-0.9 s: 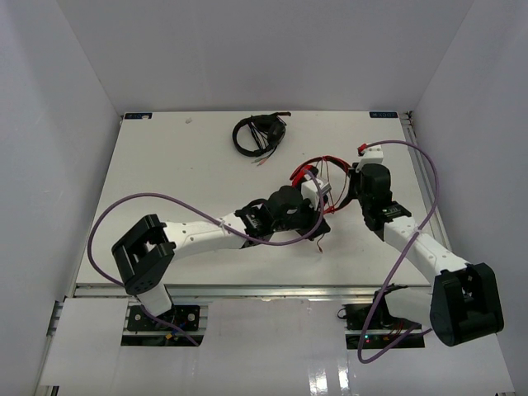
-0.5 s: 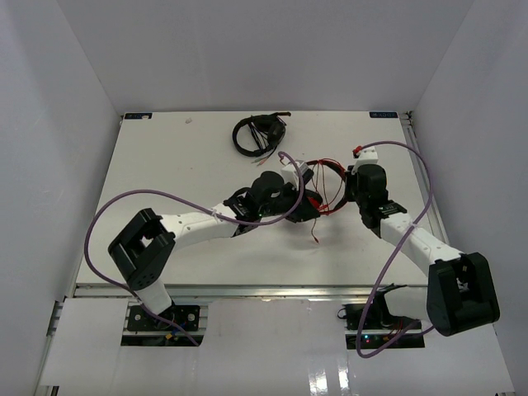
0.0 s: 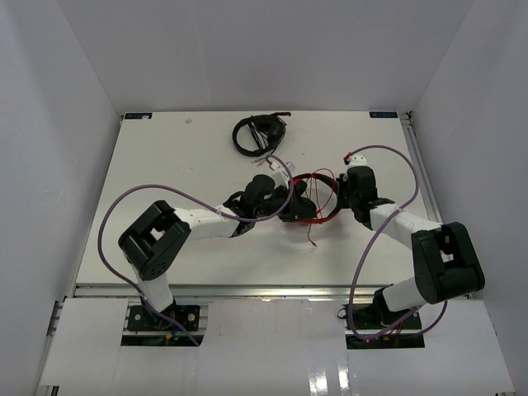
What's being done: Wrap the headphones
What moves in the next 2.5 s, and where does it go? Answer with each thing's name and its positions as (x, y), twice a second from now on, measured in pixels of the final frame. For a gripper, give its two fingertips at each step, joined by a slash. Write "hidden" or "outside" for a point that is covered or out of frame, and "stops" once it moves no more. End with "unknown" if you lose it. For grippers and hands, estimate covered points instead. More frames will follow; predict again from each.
red headphones with red cable: (314, 198) (311, 204) (310, 205) stops
robot's left gripper: (315, 214)/(316, 214) (314, 201)/(319, 199) (314, 186)/(320, 182) (314, 178)/(321, 174) (296, 163)/(310, 164) (242, 180)/(263, 190)
robot's right gripper: (338, 195)/(340, 195) (337, 200)/(339, 200) (337, 201)/(338, 201) (336, 202)/(337, 202) (328, 198)/(352, 197) (339, 191)/(364, 187)

